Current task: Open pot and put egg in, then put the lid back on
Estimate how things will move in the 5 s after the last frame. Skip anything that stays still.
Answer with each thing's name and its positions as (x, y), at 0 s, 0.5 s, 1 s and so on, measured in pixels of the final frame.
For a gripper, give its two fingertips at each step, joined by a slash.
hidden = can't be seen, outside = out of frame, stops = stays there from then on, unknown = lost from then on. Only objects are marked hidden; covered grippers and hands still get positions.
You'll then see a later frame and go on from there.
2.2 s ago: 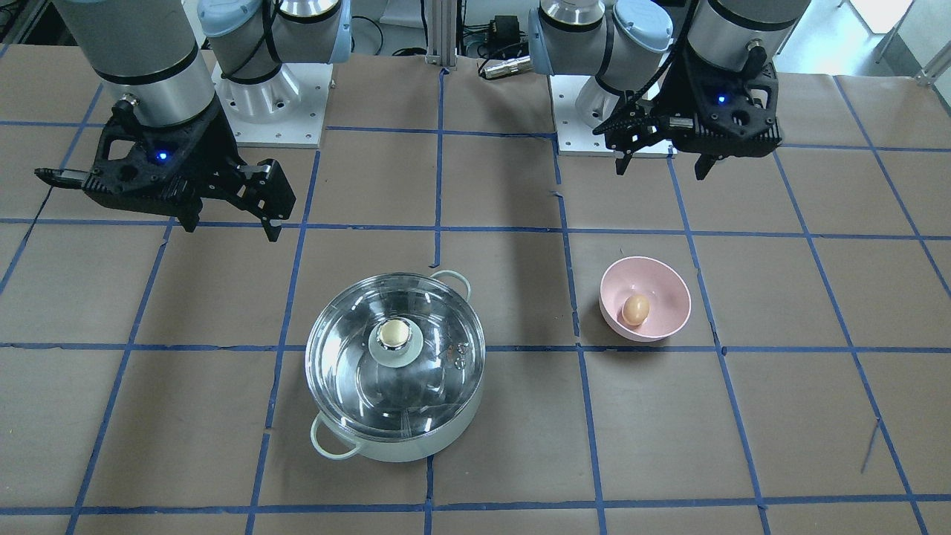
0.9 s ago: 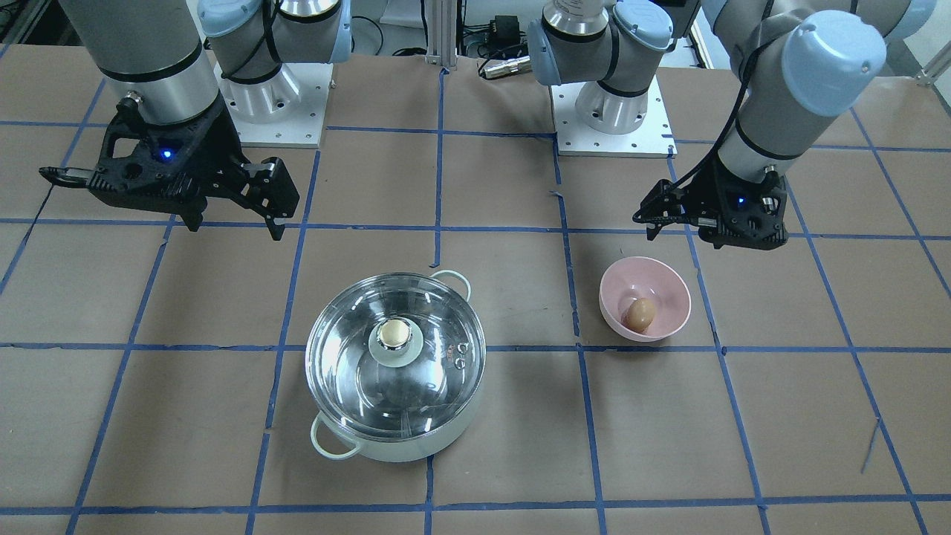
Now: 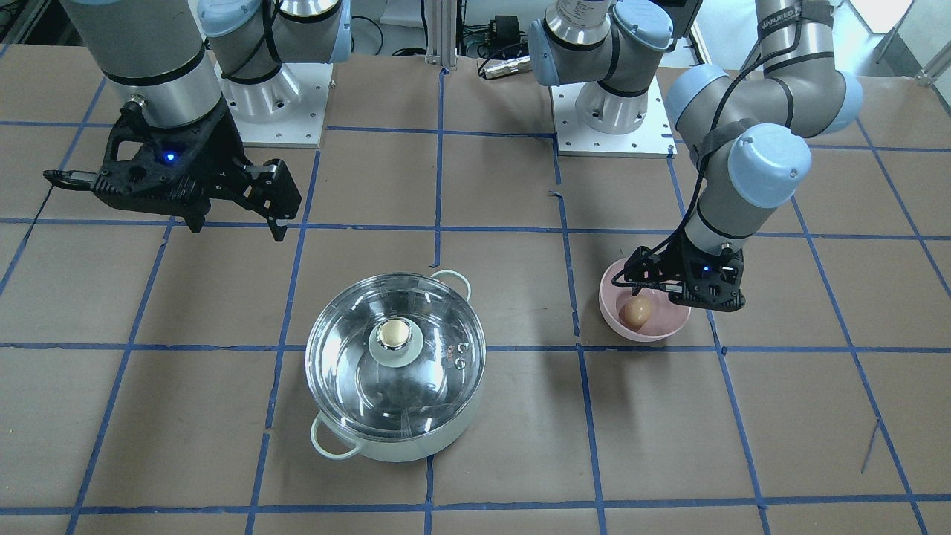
robot's left gripper: (689, 299)/(635, 291) (680, 299)/(628, 296) (675, 300)/(624, 293) (669, 302)/(620, 288) (669, 304)/(619, 288) (666, 309)/(617, 293) (662, 312)/(614, 297) (659, 315)/(614, 300) (658, 317)/(613, 302) (653, 318)/(613, 305) (641, 317)/(617, 309)
robot's right gripper: (279, 239)/(203, 230) (280, 240)/(205, 231) (281, 240)/(207, 232) (282, 240)/(208, 232) (282, 240)/(208, 232) (282, 240)/(208, 232) (288, 244)/(214, 237) (329, 279)/(253, 275) (410, 330)/(338, 328) (429, 347)/(364, 346) (416, 350)/(379, 350)

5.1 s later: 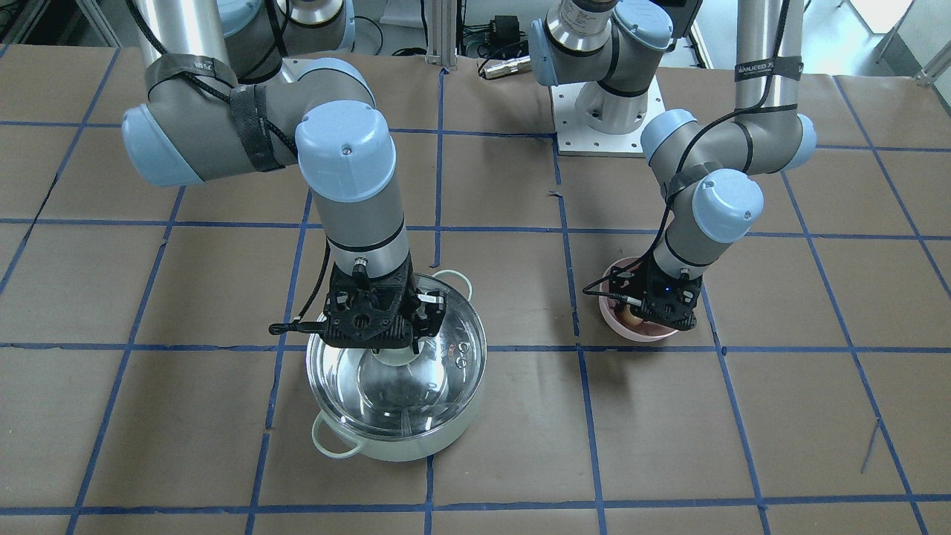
glass pot lid with knob: (395, 355) (339, 315) (283, 275) (249, 250) (251, 251) (251, 251) (251, 251) (251, 251) (256, 250) (265, 254) (281, 269)
brown egg: (633, 314) (637, 311) (641, 308) (623, 308) (569, 312) (526, 323) (489, 337) (453, 351) (449, 364) (446, 373) (449, 372)
robot's left gripper: (642, 316)/(617, 309) (644, 317)/(619, 310) (653, 314)/(627, 307) (647, 308)/(618, 302) (586, 308)/(555, 306) (530, 329)/(497, 328) (484, 347)/(451, 344) (469, 353)/(437, 352) (461, 364)/(429, 364) (466, 359)/(423, 357) (522, 344)/(460, 344)
robot's right gripper: (414, 350)/(379, 350) (389, 321)/(350, 321) (282, 257)/(239, 254) (268, 241)/(226, 239) (267, 243)/(225, 241) (267, 244)/(225, 242) (264, 244)/(222, 242) (267, 242)/(225, 241) (273, 241)/(232, 240) stops

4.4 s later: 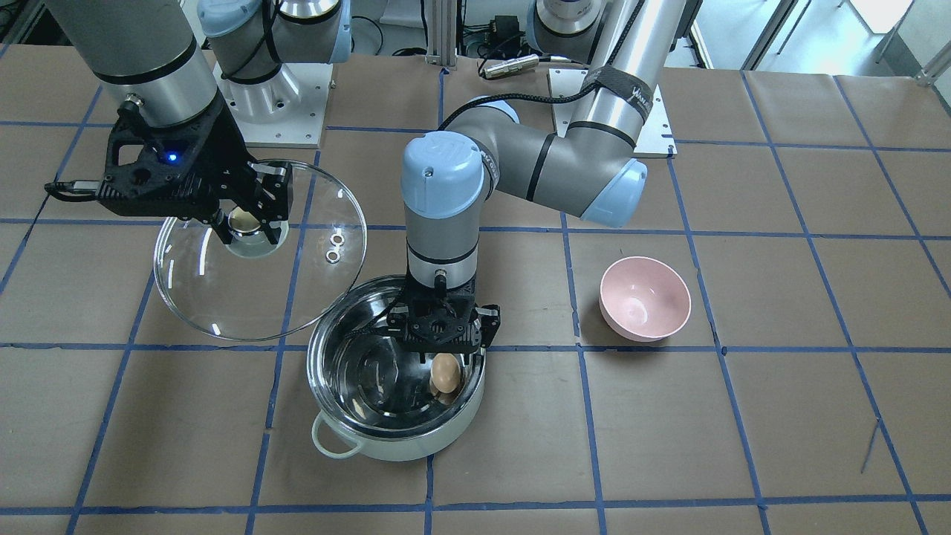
glass pot lid with knob: (260, 250) (276, 265) (292, 280) (333, 307) (375, 333) (401, 351) (397, 353) stops
robot's left gripper: (462, 361)/(426, 360) (496, 354)/(437, 352) (596, 290)/(529, 292) (678, 195)/(607, 195) (700, 178)/(629, 177) stops
robot's right gripper: (275, 241)/(233, 240) (275, 241)/(233, 241) (307, 267)/(265, 269) (390, 324)/(351, 330) (427, 336)/(391, 341) (428, 339)/(392, 345) (420, 341)/(384, 347) (415, 343)/(379, 349) (416, 347)/(380, 353) (419, 347)/(373, 355) (356, 348)/(299, 353)

